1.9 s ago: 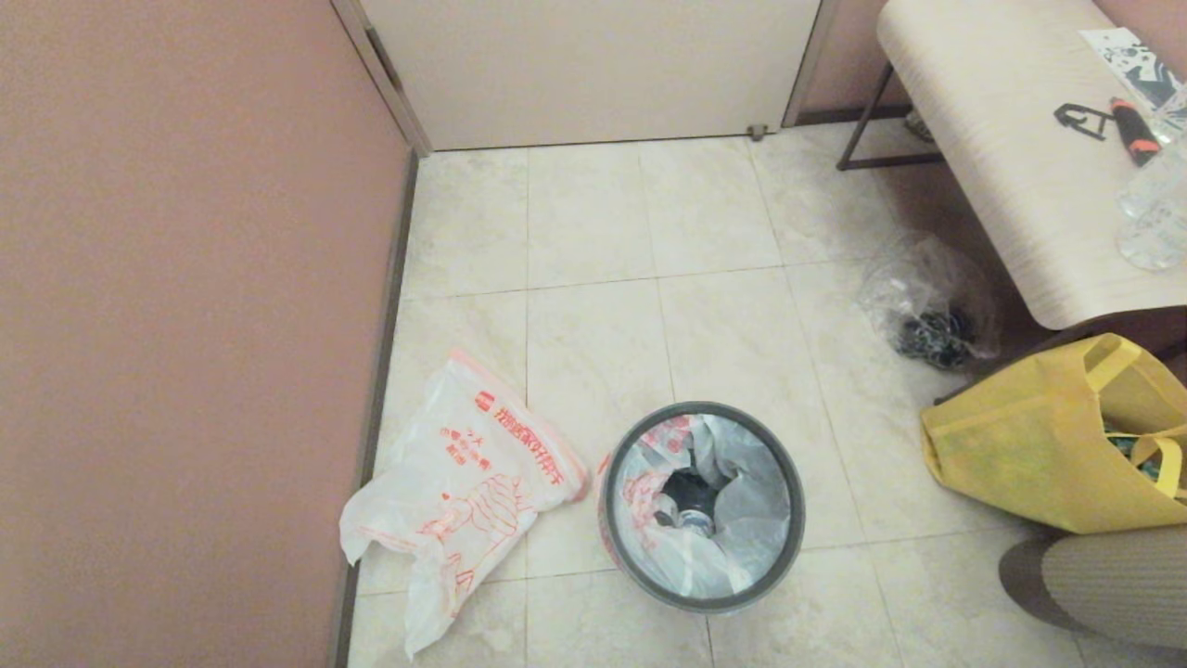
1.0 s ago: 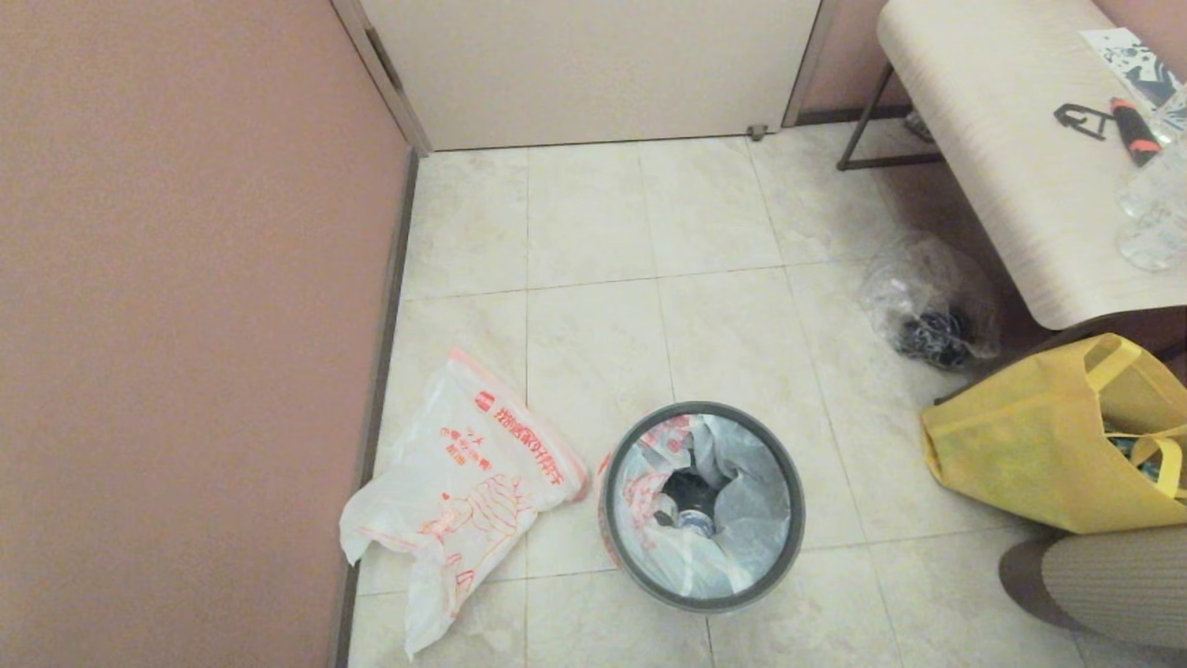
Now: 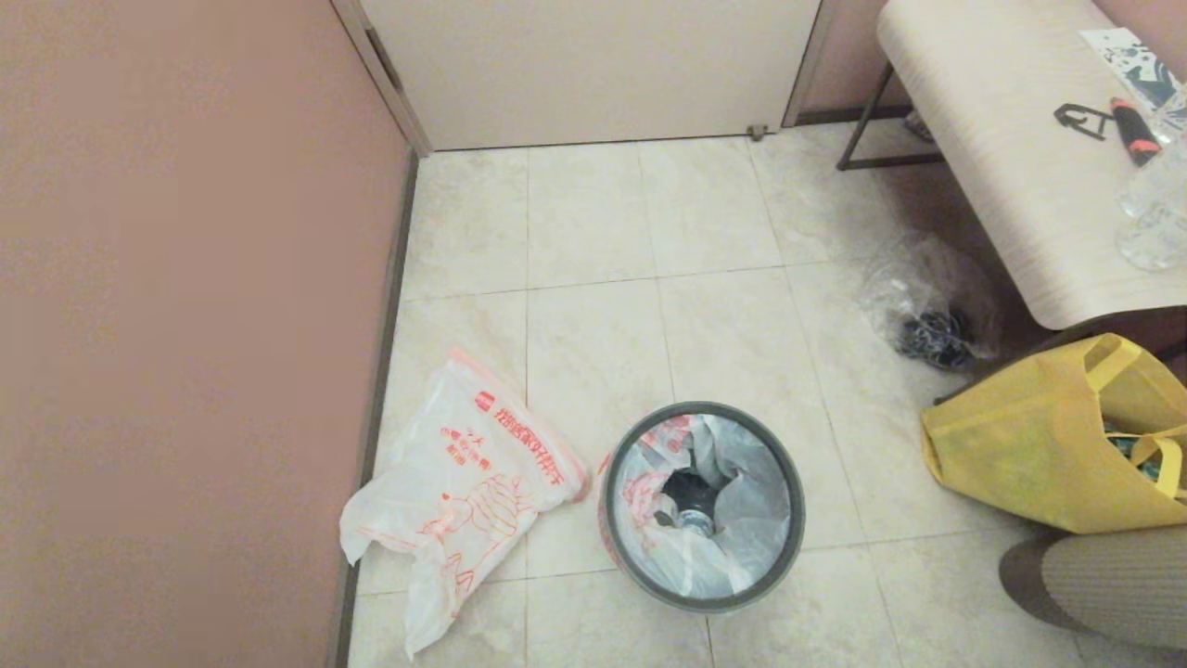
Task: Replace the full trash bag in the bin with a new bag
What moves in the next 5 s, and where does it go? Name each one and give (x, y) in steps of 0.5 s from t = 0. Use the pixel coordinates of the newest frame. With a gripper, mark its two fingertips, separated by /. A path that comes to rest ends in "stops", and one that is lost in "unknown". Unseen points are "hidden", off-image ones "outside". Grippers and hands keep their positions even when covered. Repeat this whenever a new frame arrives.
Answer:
robot's right gripper: outside outside outside outside outside (971, 416)/(973, 415) (833, 448)/(834, 447) (784, 479)/(827, 468) (772, 489)/(828, 475) (798, 482)/(800, 482) (797, 469)/(800, 468)

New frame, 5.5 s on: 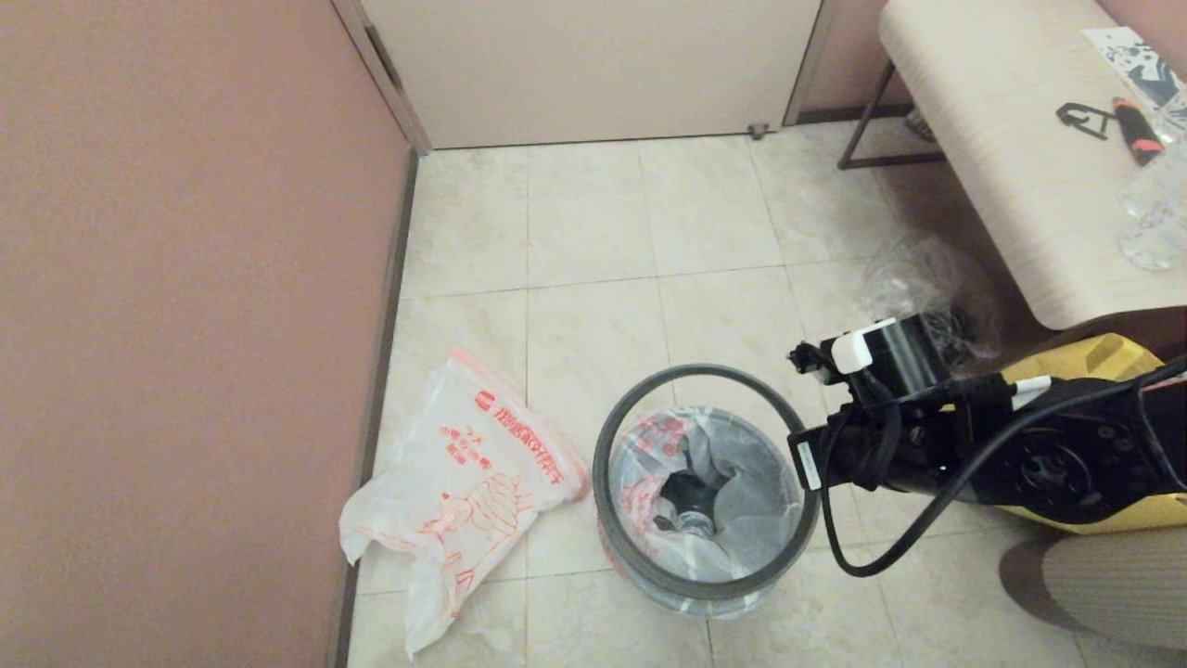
gray bin rim ring: (707, 482) (770, 418) (861, 365) (869, 364) (867, 455) (868, 510) (872, 545) (875, 579) stops
robot's right gripper: (809, 441)/(812, 440) (888, 387)/(892, 386) (1005, 341)/(1010, 340) (975, 348)/(979, 347) (956, 427)/(959, 427) (964, 525)/(977, 522) (931, 557)/(986, 550) (929, 574)/(930, 574) (891, 582)/(905, 583) (836, 558)/(887, 555) (806, 543)/(866, 539)

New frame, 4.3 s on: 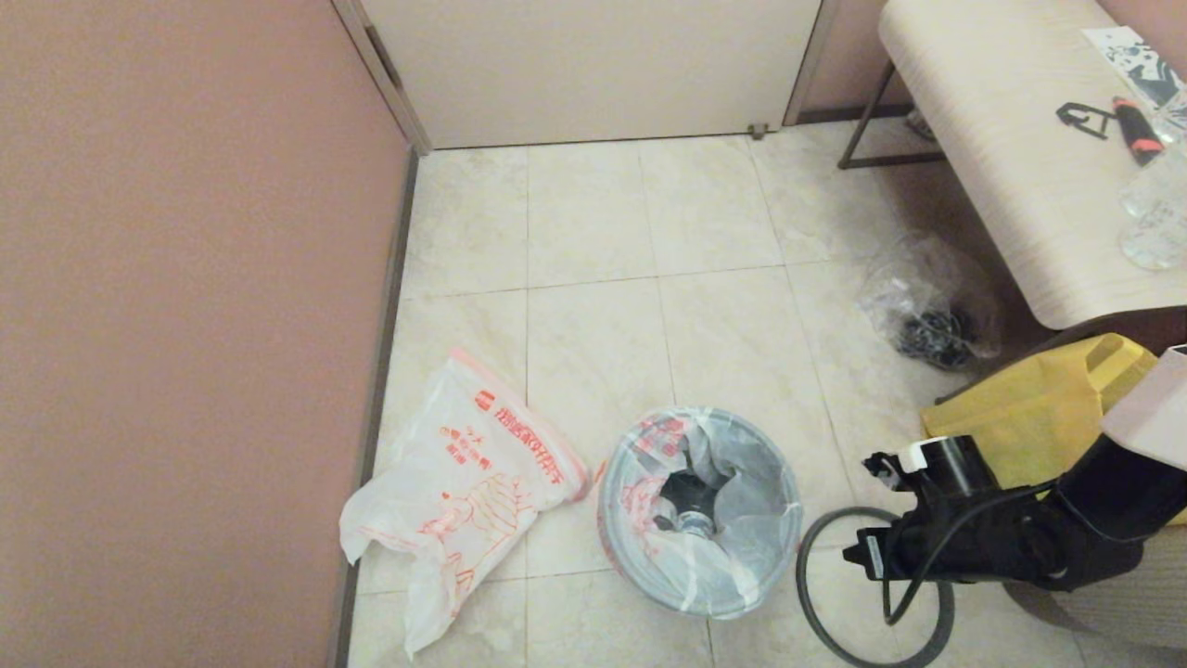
black trash bin: (701, 510) (701, 510) (700, 510) (699, 510) (697, 510) (698, 511) (694, 513) (682, 514) (671, 515) (662, 516) (671, 519)
filled white trash bag: (697, 510) (697, 510) (697, 510) (696, 510) (695, 510) (697, 511) (694, 513) (685, 514) (675, 515) (665, 517) (674, 519)
robot's right gripper: (855, 560)/(893, 559) (821, 553)/(879, 549) (792, 527)/(853, 523) (785, 526)/(847, 517) (770, 504)/(829, 489) (793, 515)/(853, 495) (798, 520)/(860, 499) (789, 515)/(826, 499) (802, 512)/(803, 511) (789, 512)/(790, 512) (798, 515)/(799, 515)

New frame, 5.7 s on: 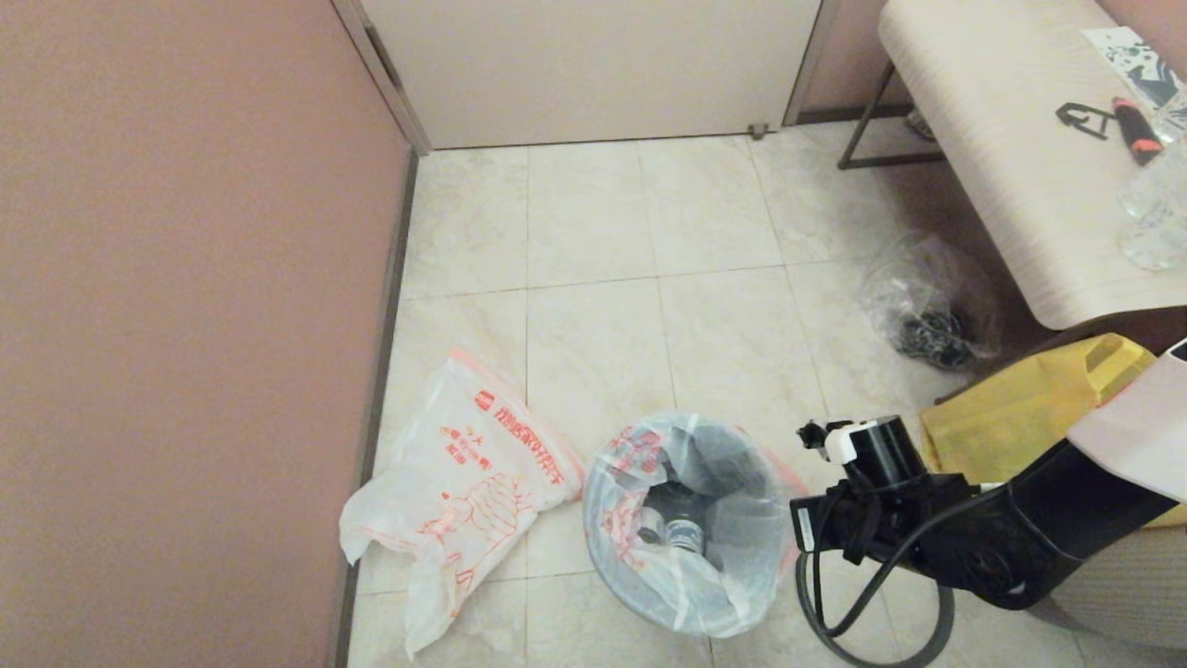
filled white trash bag: (688, 523) (687, 523) (681, 525) (678, 524) (677, 515) (681, 511) (679, 513) (673, 516) (668, 520) (666, 520) (657, 521)
robot's right gripper: (811, 510)/(813, 509) (805, 503)/(806, 503) (759, 535)/(760, 535) (717, 517)/(718, 517) (696, 499)/(697, 499) (685, 497)/(686, 497) (668, 523)/(670, 522) (662, 513)/(663, 513) (671, 535)/(672, 534) (665, 521)/(667, 520) (664, 504)/(666, 503)

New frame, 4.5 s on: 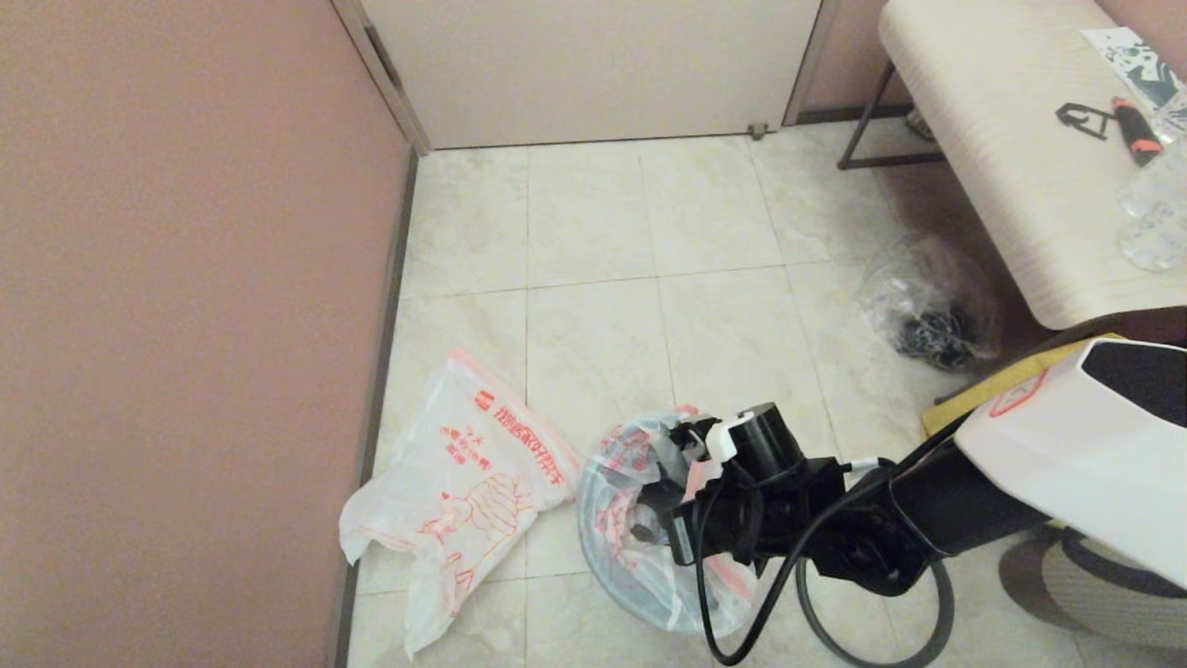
black trash bin: (675, 520) (671, 520) (667, 520) (659, 514) (664, 518) (659, 502) (655, 522) (647, 527) (642, 520) (638, 510) (634, 501)
filled white trash bag: (666, 520) (656, 522) (651, 526) (638, 516) (644, 521) (638, 506) (630, 526) (623, 529) (615, 518) (607, 505) (599, 492)
robot's right gripper: (666, 519)/(668, 519) (663, 504)/(665, 504) (655, 516)/(656, 515) (650, 486)/(652, 486) (662, 488)/(663, 488) (616, 454)/(617, 453) (606, 488)/(607, 488) (602, 481)/(604, 480) (621, 457)/(622, 457) (639, 435)/(640, 434) (625, 468)/(626, 467)

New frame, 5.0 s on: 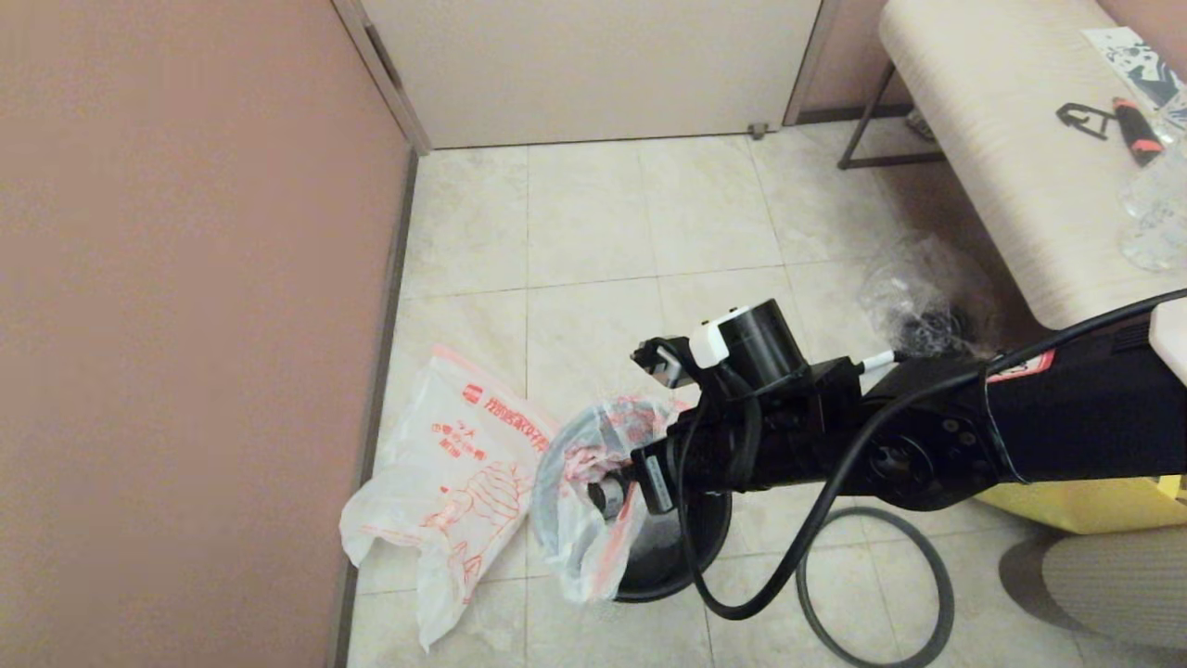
black trash bin: (634, 501) (648, 494) (657, 484) (655, 479) (651, 478) (652, 476) (656, 477) (664, 495) (674, 522) stops
filled white trash bag: (599, 492) (624, 492) (642, 488) (635, 478) (629, 472) (629, 469) (635, 475) (639, 494) (640, 518) (645, 514) (652, 483)
robot's right gripper: (625, 468)/(626, 467) (647, 465)/(648, 465) (654, 456)/(655, 455) (658, 441)/(659, 441) (662, 443)/(664, 442) (661, 445)/(662, 444) (668, 464)/(670, 463) (675, 475)/(677, 475) (671, 471)/(672, 470) (677, 412)/(679, 411) (706, 264)/(707, 263)

